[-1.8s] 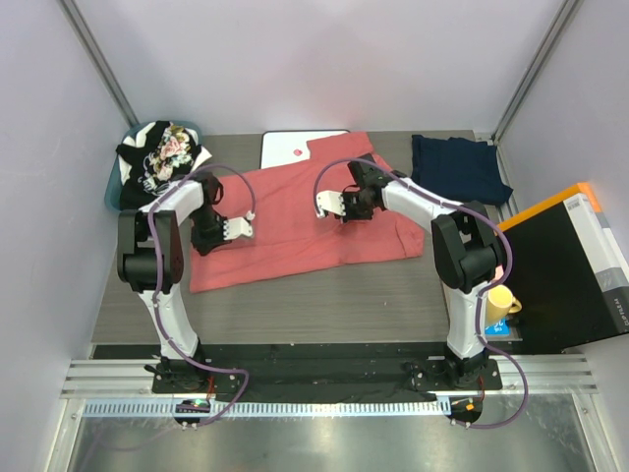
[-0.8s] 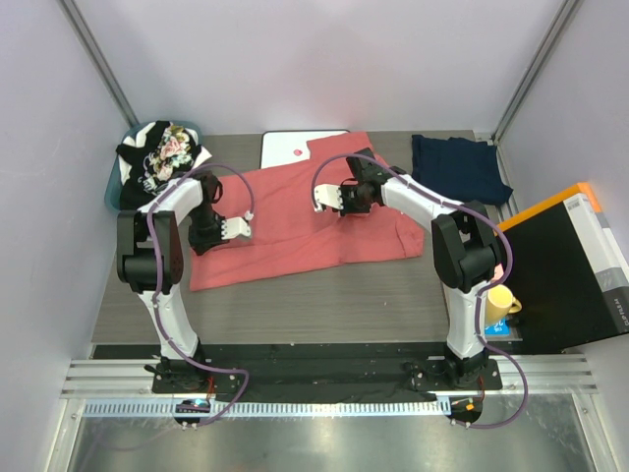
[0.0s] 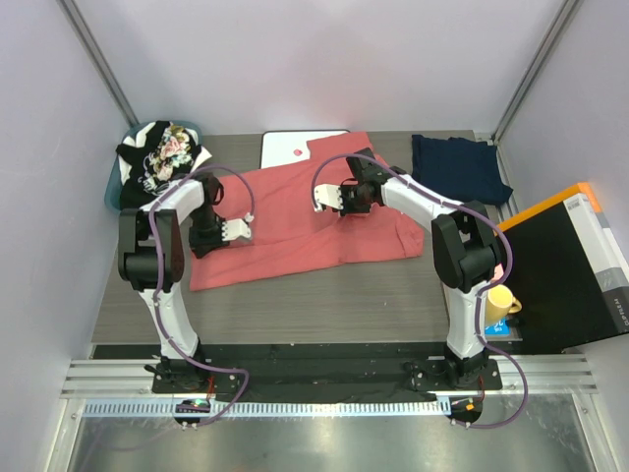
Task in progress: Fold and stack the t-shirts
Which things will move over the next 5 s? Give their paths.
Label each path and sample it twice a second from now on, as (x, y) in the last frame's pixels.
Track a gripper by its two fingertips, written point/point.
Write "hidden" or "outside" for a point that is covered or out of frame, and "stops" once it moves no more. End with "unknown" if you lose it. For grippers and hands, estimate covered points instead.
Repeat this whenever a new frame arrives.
robot's left gripper: (201, 255)/(201, 258) (202, 257)/(202, 257) (198, 245)/(198, 245) (194, 249)/(194, 249) (197, 247)/(197, 247) (196, 246)/(196, 246) (198, 229)/(199, 245) (210, 251)/(210, 252) (220, 270)/(220, 270) (215, 275)/(215, 275) (213, 275)/(213, 276)
robot's right gripper: (349, 208)/(349, 207) (348, 204)/(348, 204) (347, 197)/(347, 197) (346, 196)/(346, 195) (345, 193)/(345, 193) (341, 194)/(341, 184) (373, 183)/(376, 172) (398, 229)/(399, 226) (403, 247)/(403, 245) (406, 242)/(407, 241) (416, 235)/(416, 232)

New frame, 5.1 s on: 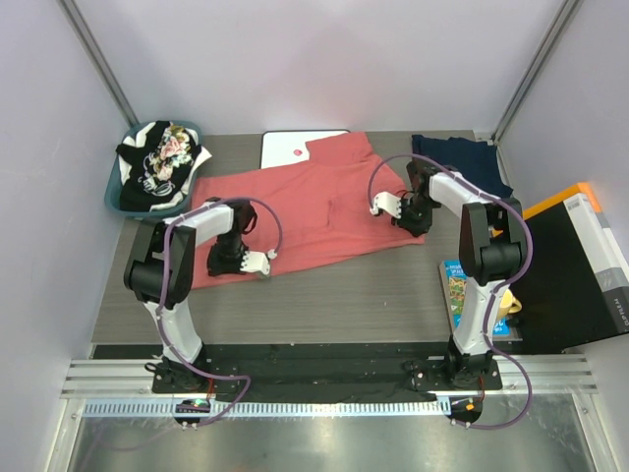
robot's left gripper: (213, 275)/(213, 277) (220, 263)/(216, 276) (221, 263)/(218, 276) (222, 259)/(219, 272) (222, 261)/(219, 273) (223, 261)/(220, 273) (227, 261)/(225, 272) (231, 261)/(228, 273) (228, 255)/(225, 273) (227, 274)/(222, 299) (224, 292)/(218, 317)
robot's right gripper: (416, 236)/(416, 231) (404, 191)/(408, 179) (381, 198)/(388, 189) (379, 195)/(386, 188) (379, 189)/(380, 188) (381, 190)/(381, 190) (381, 183)/(381, 183) (378, 168)/(381, 165) (397, 200)/(400, 187) (402, 268)/(394, 251) (391, 250)/(384, 233)

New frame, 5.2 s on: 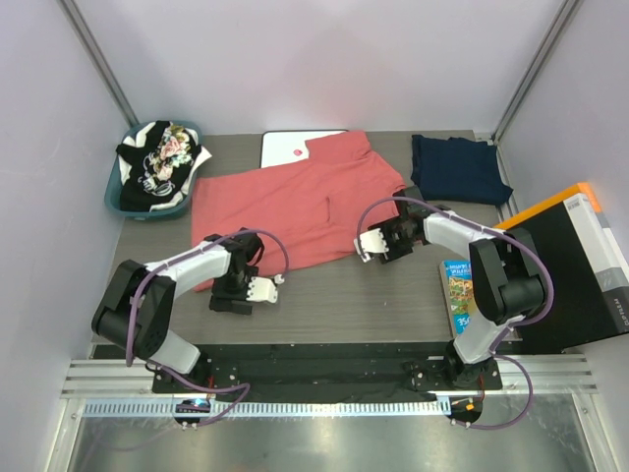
coral red t-shirt: (307, 210) (307, 210) (320, 228) (325, 236) (325, 236) (325, 236) (325, 236) (323, 238) (318, 248) stops
robot's left gripper: (224, 286)/(219, 311) (225, 287)/(225, 287) (212, 316)/(212, 316) (220, 306)/(211, 325) (227, 300)/(220, 319) (232, 285)/(227, 305) (229, 293)/(227, 303) (218, 301)/(218, 301) (222, 265)/(214, 293) (215, 199)/(222, 226) (210, 170)/(217, 196)
robot's right gripper: (390, 250)/(384, 234) (389, 241)/(389, 241) (409, 276)/(409, 276) (419, 297)/(411, 285) (405, 254)/(399, 241) (402, 245)/(397, 232) (395, 229)/(391, 216) (392, 218)/(389, 205) (382, 195)/(385, 181) (374, 154)/(384, 148) (367, 154)/(377, 150)

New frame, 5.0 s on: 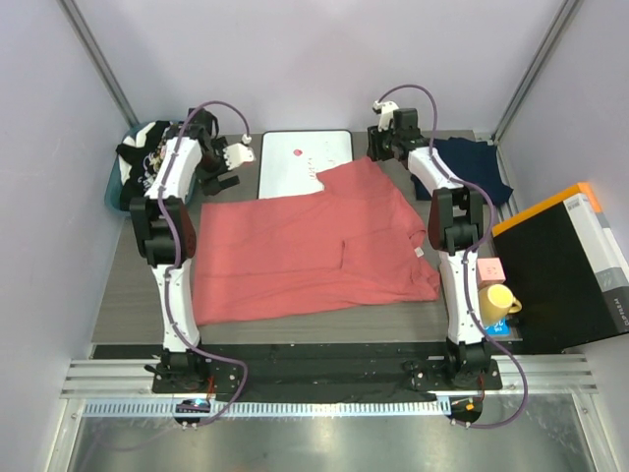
robot's left gripper: (209, 168)/(217, 194) (215, 190)/(217, 214) (209, 189)/(210, 212) (211, 198)/(211, 212) (216, 209)/(216, 209) (223, 215)/(223, 215) (223, 215)/(223, 215) (218, 205)/(218, 205) (216, 198)/(216, 198) (209, 203)/(209, 203) (205, 230)/(205, 230)
robot's right gripper: (367, 154)/(378, 151) (362, 154)/(373, 150) (358, 156)/(368, 152) (359, 160)/(370, 157) (363, 160)/(375, 157) (365, 157)/(376, 155) (367, 159)/(367, 159) (373, 150)/(373, 150) (378, 134)/(378, 134) (383, 146)/(383, 146) (396, 201)/(396, 201)

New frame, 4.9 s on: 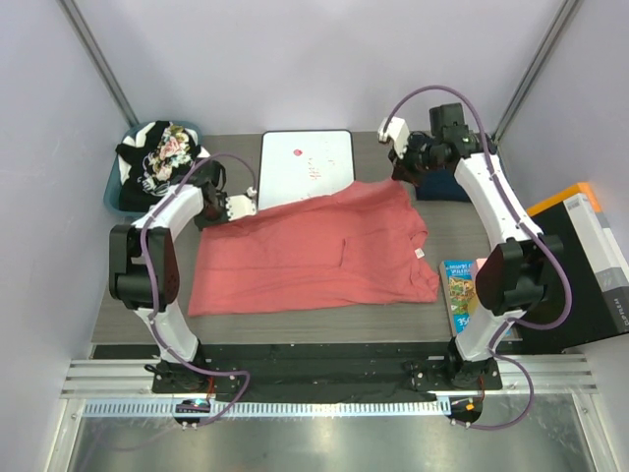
coral red t-shirt: (316, 253) (314, 266) stops
robot's left gripper: (206, 224)/(206, 224) (202, 240)/(202, 240) (199, 248)/(199, 248) (197, 254)/(196, 260) (198, 240)/(197, 253) (209, 234)/(209, 247) (209, 240)/(209, 252) (210, 237)/(210, 250) stops
robot's right gripper: (393, 177)/(393, 177) (410, 226)/(410, 226) (418, 231)/(418, 231) (414, 263)/(412, 253) (407, 262)/(405, 246) (366, 247)/(367, 235) (358, 245)/(360, 234) (356, 242)/(356, 242) (361, 241)/(361, 236) stops

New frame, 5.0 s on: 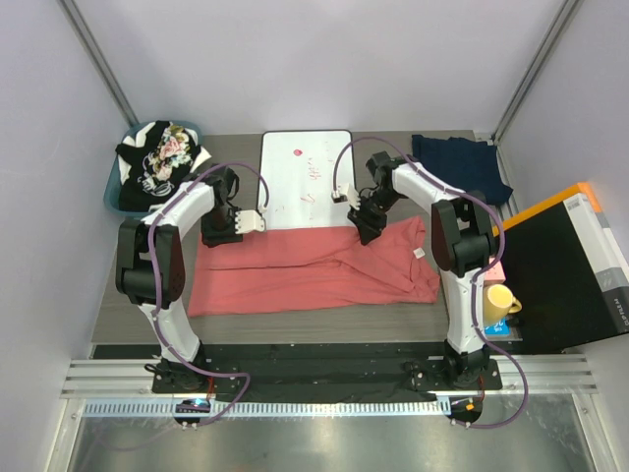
coral red t-shirt: (314, 268) (314, 268) (314, 268) (314, 269) (314, 271) (314, 269) (314, 268) (319, 256) (323, 235) (327, 228) (327, 227)
robot's left gripper: (213, 234)/(213, 247) (214, 234)/(214, 247) (214, 234)/(214, 246) (216, 234)/(216, 246) (220, 234)/(219, 246) (224, 229)/(222, 242) (226, 229)/(224, 242) (223, 227)/(222, 240) (222, 224)/(221, 237) (215, 199)/(226, 228) (172, 174)/(204, 199)
robot's right gripper: (362, 244)/(363, 238) (359, 246)/(359, 240) (358, 243)/(358, 243) (357, 255)/(357, 255) (350, 290)/(349, 289) (362, 275)/(362, 265) (389, 233)/(389, 233) (391, 215)/(391, 215) (378, 162)/(378, 162) (368, 142)/(384, 129) (300, 225)/(300, 225)

